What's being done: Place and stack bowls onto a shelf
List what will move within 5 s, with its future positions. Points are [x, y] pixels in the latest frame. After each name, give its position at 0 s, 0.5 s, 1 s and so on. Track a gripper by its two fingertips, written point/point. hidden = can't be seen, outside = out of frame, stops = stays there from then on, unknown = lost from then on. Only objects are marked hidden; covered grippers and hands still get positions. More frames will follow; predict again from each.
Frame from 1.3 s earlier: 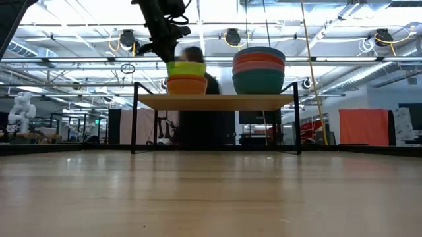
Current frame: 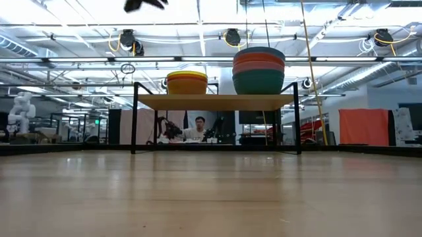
robot's left gripper: [166, 12]/[169, 7] outside outside outside outside outside outside outside outside outside outside
robot's right gripper: outside outside outside outside outside outside outside outside outside outside outside/[338, 8]

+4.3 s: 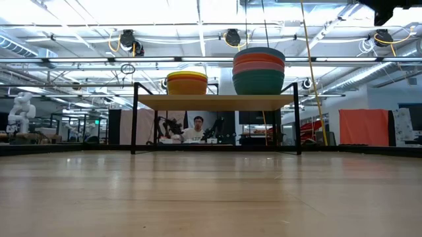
robot's left gripper: outside outside outside [100, 26]/[100, 23] [102, 57]/[104, 54] [103, 68]/[105, 66] [104, 82]/[106, 80] [103, 88]/[106, 86] stops
robot's right gripper: outside outside/[342, 5] [339, 8]/[334, 17] [332, 29]/[328, 35] [329, 36]/[326, 40] [329, 48]/[326, 52] [327, 62]/[324, 65] stops

